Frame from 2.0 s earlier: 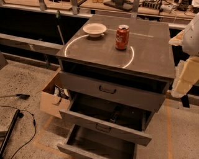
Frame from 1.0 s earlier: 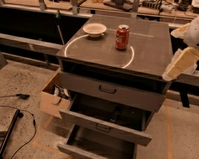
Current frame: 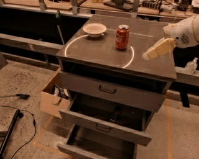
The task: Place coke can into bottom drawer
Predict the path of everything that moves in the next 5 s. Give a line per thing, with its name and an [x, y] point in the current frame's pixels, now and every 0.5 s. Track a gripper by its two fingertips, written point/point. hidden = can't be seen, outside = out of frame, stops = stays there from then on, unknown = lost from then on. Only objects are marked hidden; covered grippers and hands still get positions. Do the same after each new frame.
red coke can: [122, 37] [122, 37] [122, 37] [122, 37] [122, 37] [122, 37] [125, 35] [136, 35] [142, 41] [147, 51] [151, 60]
robot gripper with yellow fingers: [145, 57]/[164, 29] [139, 55]/[159, 30] [133, 53]/[155, 30] [125, 48]/[146, 29] [120, 43]/[137, 28] [117, 38]/[128, 29] [118, 32]/[127, 26] [129, 32]/[137, 25] [135, 39]/[143, 31] [138, 49]/[147, 39] [142, 59]/[151, 48]

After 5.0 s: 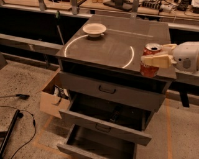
red coke can: [151, 60] [147, 82] [144, 103] [136, 122] [120, 136] [120, 135] [119, 135] [115, 134] [113, 131] [112, 132] [111, 134]
robot gripper with yellow fingers: [142, 59]/[151, 48] [138, 82]/[148, 70] [135, 104]/[145, 91] [128, 124]/[137, 110] [113, 139]/[120, 124] [113, 137]/[120, 123] [112, 137]/[120, 123] [108, 136]/[116, 123] [105, 135]/[113, 122] [104, 137]/[113, 124] [104, 139]/[112, 126]

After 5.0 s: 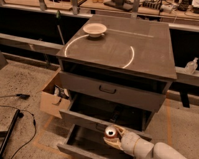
red coke can: [111, 134] [112, 135] [112, 139] [112, 141] [111, 140] [110, 138] [111, 135] [111, 131] [109, 133] [107, 135] [106, 136]
grey drawer with black handle: [106, 119] [106, 119] [106, 119] [106, 119] [106, 119] [107, 118] [107, 116] [108, 113] stops
black snack bar: [115, 114] [115, 114] [115, 114] [115, 114] [115, 114] [116, 114] [116, 111] [117, 108] [117, 107] stops
robot gripper with yellow fingers: [104, 139]/[112, 126] [105, 140]/[113, 127] [106, 143]/[113, 130] [106, 146]/[113, 133] [105, 144]/[112, 132] [105, 142]/[111, 131] [106, 139]/[112, 128] [105, 135]/[112, 124] [103, 137]/[110, 126] [101, 138]/[108, 128] [100, 139]/[107, 129]

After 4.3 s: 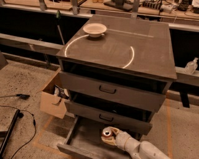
red coke can: [107, 134] [106, 135] [105, 136] [104, 137] [104, 137] [105, 137] [105, 138] [105, 138] [107, 139] stops
robot gripper with yellow fingers: [102, 138]/[109, 127] [101, 139]/[108, 129] [100, 140]/[107, 130] [99, 141]/[106, 131] [99, 140]/[106, 131] [100, 140]/[106, 132] [100, 141]/[107, 133] [100, 140]/[108, 132] [99, 144]/[112, 130] [100, 148]/[117, 129] [104, 147]/[122, 130]

